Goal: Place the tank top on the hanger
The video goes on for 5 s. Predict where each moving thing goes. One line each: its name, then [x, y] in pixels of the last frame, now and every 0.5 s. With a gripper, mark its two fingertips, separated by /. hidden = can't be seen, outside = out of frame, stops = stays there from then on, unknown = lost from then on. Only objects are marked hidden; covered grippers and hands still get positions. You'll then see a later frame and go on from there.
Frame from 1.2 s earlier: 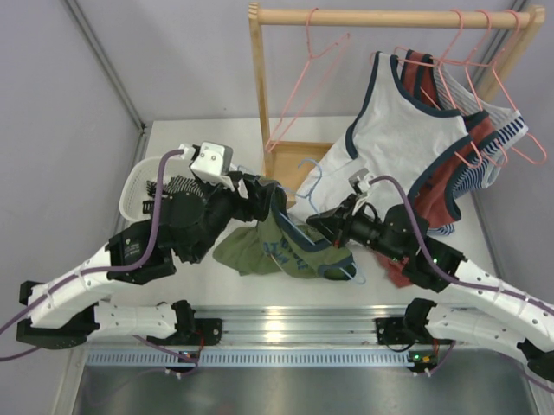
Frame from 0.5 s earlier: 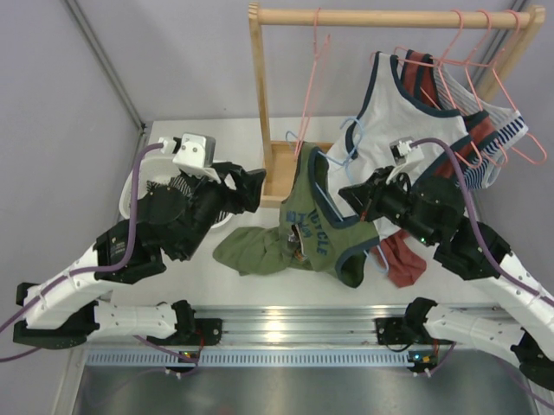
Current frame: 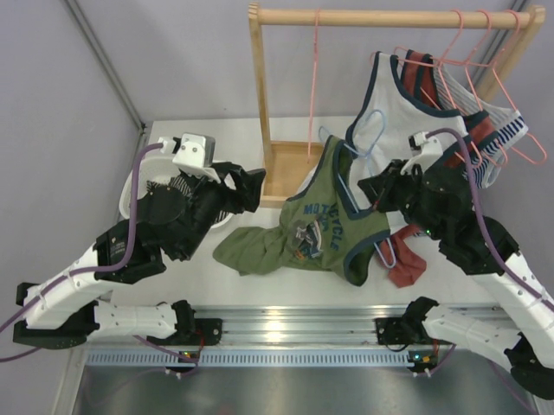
green tank top: [319, 222] [332, 198] [349, 174] [355, 171] [352, 179] [348, 171] [344, 169] stops
blue hanger: [362, 179] [394, 139] [416, 106] [424, 96] [409, 103] [406, 90] [401, 87] [397, 90] [400, 93] stops
robot's left gripper: [232, 163]/[262, 170] [232, 164]/[262, 171] [232, 165]/[263, 171] [232, 165]/[263, 171] [232, 165]/[263, 171] [232, 165]/[263, 171] [232, 165]/[262, 171] [232, 165]/[263, 171] [235, 167]/[266, 173] [239, 174]/[269, 181] [246, 200]/[275, 205]
robot's right gripper: [361, 180]/[362, 180] [390, 137]/[390, 137] [414, 104]/[415, 104] [419, 94]/[420, 94] [403, 105]/[404, 105] [403, 87]/[403, 87] [398, 73]/[398, 73] [392, 84]/[393, 84] [395, 83]/[411, 87] [398, 125]/[426, 127] [339, 214]/[363, 211]

